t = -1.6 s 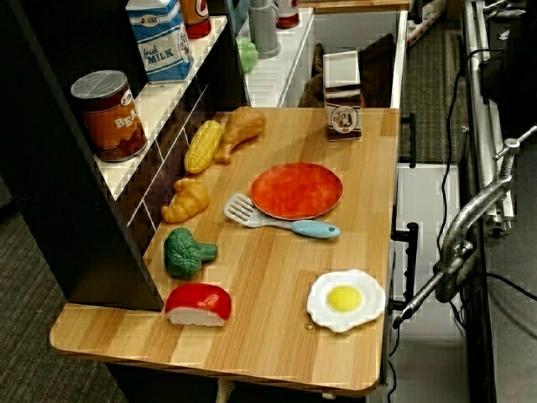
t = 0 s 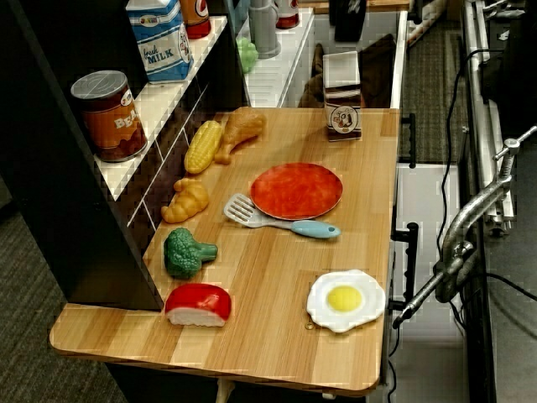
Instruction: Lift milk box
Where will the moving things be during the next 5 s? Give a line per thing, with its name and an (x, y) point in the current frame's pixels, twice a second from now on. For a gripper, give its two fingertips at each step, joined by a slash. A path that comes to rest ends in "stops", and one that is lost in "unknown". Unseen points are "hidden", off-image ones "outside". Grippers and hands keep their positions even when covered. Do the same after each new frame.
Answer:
brown milk carton: (342, 96) (342, 96) (342, 95) (343, 92) (344, 92) (346, 91) (347, 84) (348, 75) (346, 59) (344, 40) (341, 20)
black gripper: (347, 40)/(346, 23) (339, 66)/(338, 47) (336, 82)/(335, 62) (340, 84)/(339, 64) (343, 86)/(341, 66) (345, 85)/(344, 67) (347, 77)/(345, 60) (348, 68)/(346, 50) (346, 52)/(344, 36) (344, 27)/(342, 18) (342, 3)/(341, 0)

